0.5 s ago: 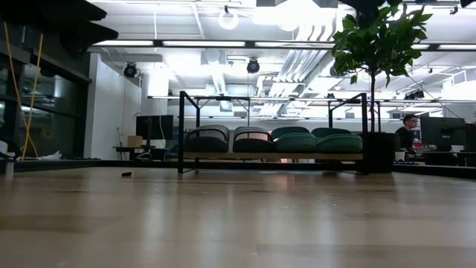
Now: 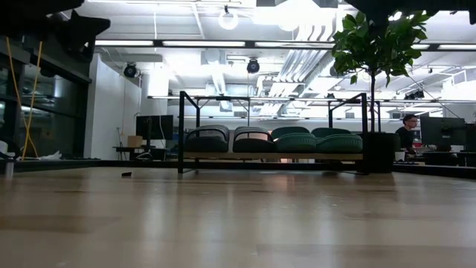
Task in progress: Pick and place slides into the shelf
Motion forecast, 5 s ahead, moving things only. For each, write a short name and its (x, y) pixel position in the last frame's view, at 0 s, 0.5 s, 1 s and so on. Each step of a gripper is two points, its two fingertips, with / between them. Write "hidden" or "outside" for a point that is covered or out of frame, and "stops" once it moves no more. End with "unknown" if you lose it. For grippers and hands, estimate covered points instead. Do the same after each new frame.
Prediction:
robot's left gripper: (108, 22)/(87, 2) (116, 52)/(102, 36) (129, 57)/(117, 43) (131, 67)/(119, 56) (130, 73)/(119, 63) (130, 82)/(120, 73) (128, 94)/(120, 87) stops
robot's right gripper: outside outside/(341, 1) outside/(341, 5) (362, 13)/(351, 26) (377, 23)/(364, 36) (380, 50)/(366, 60) (390, 95)/(375, 101) (386, 101)/(373, 106) stops

